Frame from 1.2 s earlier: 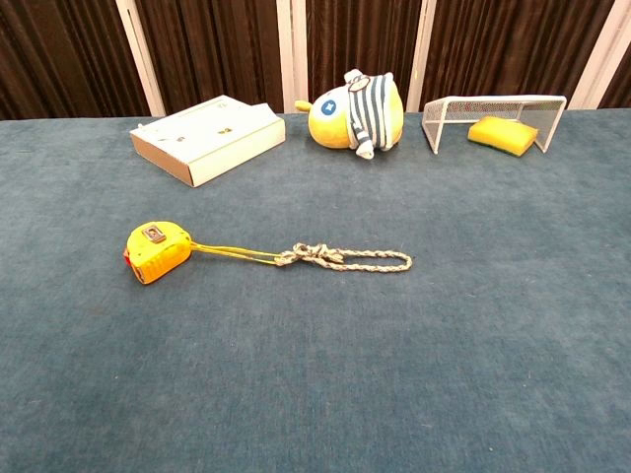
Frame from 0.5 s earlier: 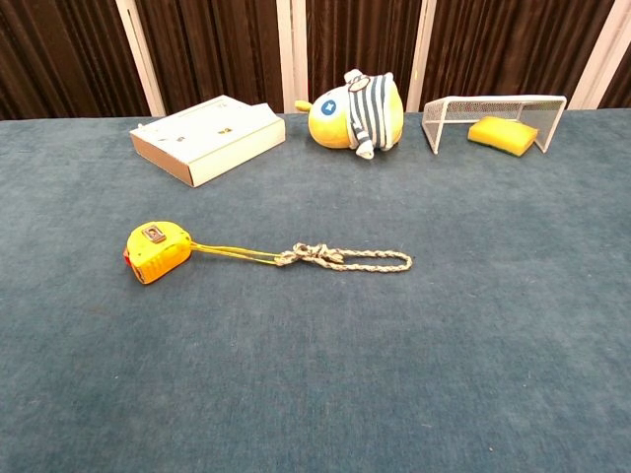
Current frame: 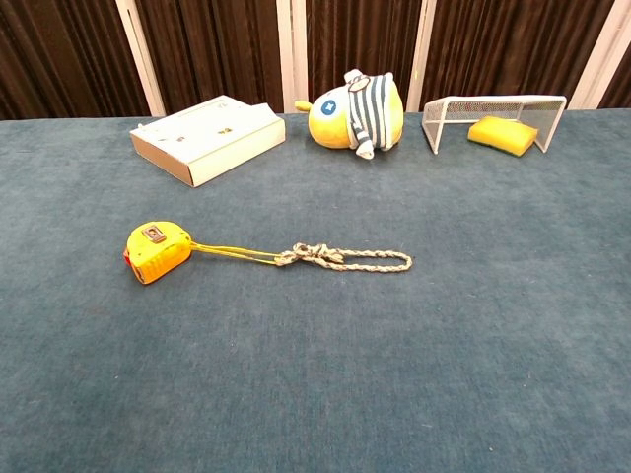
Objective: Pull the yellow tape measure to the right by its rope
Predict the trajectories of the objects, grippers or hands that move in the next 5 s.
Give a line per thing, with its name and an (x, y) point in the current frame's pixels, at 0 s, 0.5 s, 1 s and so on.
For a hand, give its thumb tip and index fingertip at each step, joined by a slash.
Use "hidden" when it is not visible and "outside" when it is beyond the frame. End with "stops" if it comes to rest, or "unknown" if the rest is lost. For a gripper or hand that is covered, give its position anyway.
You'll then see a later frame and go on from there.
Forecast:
yellow tape measure: (158, 251) (158, 251) (158, 251) (158, 251) (158, 251) (158, 251) (158, 251) (158, 251) (171, 252) (227, 253) (335, 251)
braided rope loop: (343, 258) (343, 258) (343, 258) (343, 258) (343, 258) (343, 259) (344, 260) (345, 261) (364, 252) (424, 231) (527, 193)
five-fingered robot hand: outside outside (452, 256)/(436, 227) (424, 277)/(413, 255) (412, 278)/(404, 259) (404, 281)/(399, 265) (402, 276)/(399, 269) (406, 276)/(403, 270) (430, 258)/(427, 252) (494, 225)/(491, 219) outside

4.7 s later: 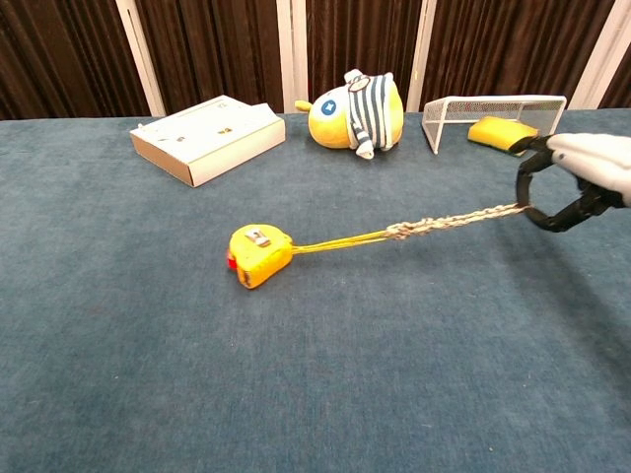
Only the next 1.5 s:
yellow tape measure: (259, 254) (385, 249) (494, 238) (521, 236)
braided rope loop: (456, 221) (574, 174) (626, 178) hidden

